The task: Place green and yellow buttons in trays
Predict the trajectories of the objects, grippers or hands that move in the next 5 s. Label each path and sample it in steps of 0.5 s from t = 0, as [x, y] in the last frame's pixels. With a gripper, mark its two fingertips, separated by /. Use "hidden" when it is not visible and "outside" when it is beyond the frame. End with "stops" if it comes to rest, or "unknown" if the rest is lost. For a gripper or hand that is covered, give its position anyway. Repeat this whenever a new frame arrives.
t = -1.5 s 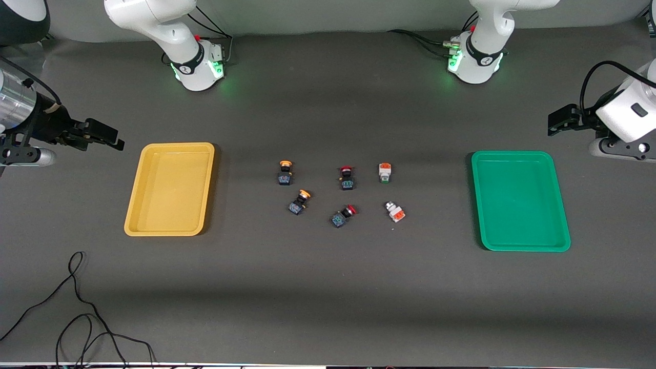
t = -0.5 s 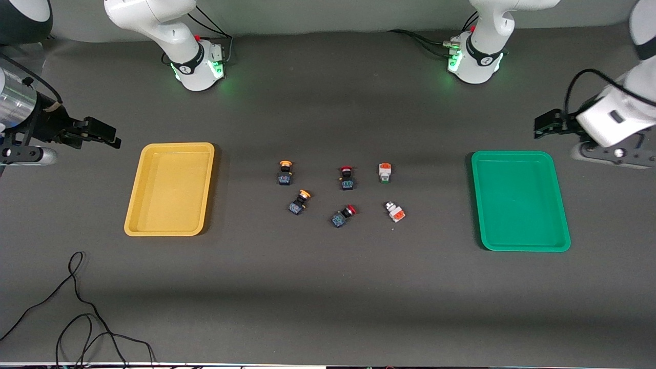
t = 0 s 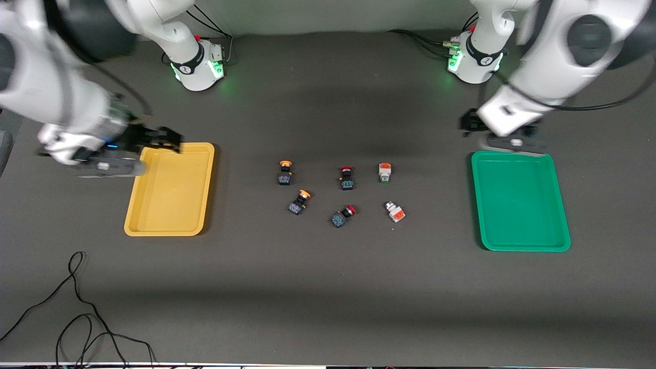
yellow-capped black button: [285, 172] hidden hidden hidden hidden [231, 168] [200, 175] [157, 186] [150, 194] hidden [151, 195]
green button with white and orange body: [384, 172] hidden hidden hidden hidden hidden hidden [526, 195] [506, 198] stops
robot's left gripper: [466, 135]/[502, 139] [396, 137]/[428, 139] [382, 147]/[412, 149] [374, 167]/[401, 167] [374, 171]/[393, 171] [380, 174]/[392, 173] [421, 180]/[435, 177] [509, 184]/[523, 182] [500, 196]/[512, 196] [498, 199]/[520, 199] [522, 203]/[555, 203]
robot's right gripper: [143, 151]/[180, 150] [241, 153]/[274, 154] [267, 170]/[294, 173] [277, 174]/[301, 178] [282, 173]/[295, 176] [250, 172]/[262, 175] [162, 172]/[174, 174] [138, 184]/[150, 186] [138, 195]/[162, 197] [183, 202]/[209, 211] [256, 198]/[281, 211]

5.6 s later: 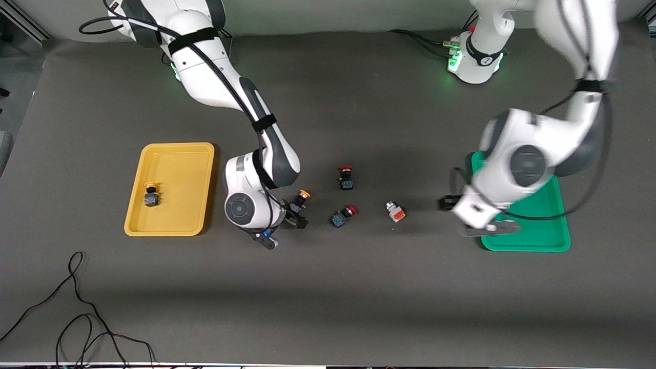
yellow-capped black button: [299, 202] [293, 203] [252, 207] [177, 190] [178, 198] stops
green button with white and orange body: [395, 211] [395, 211] hidden hidden [400, 215] [473, 196] [532, 195] [544, 194] stops
robot's left gripper: [448, 209]/[480, 206] [394, 212]/[422, 202] [384, 222]/[408, 210] [387, 218]/[397, 213] [400, 218]/[411, 213] [464, 198]/[479, 196] [539, 195]/[553, 195] [536, 194]/[548, 195] [532, 194]/[557, 198] [566, 183]/[601, 187] [573, 155]/[613, 160]
robot's right gripper: [282, 205]/[302, 219] [293, 206]/[302, 213] [244, 211]/[254, 218] [173, 194]/[185, 199] [171, 202]/[182, 204] [150, 205]/[175, 211] [98, 191]/[125, 197] [79, 171]/[109, 174] [78, 146]/[110, 145] [80, 156]/[114, 155] [72, 163]/[107, 163]

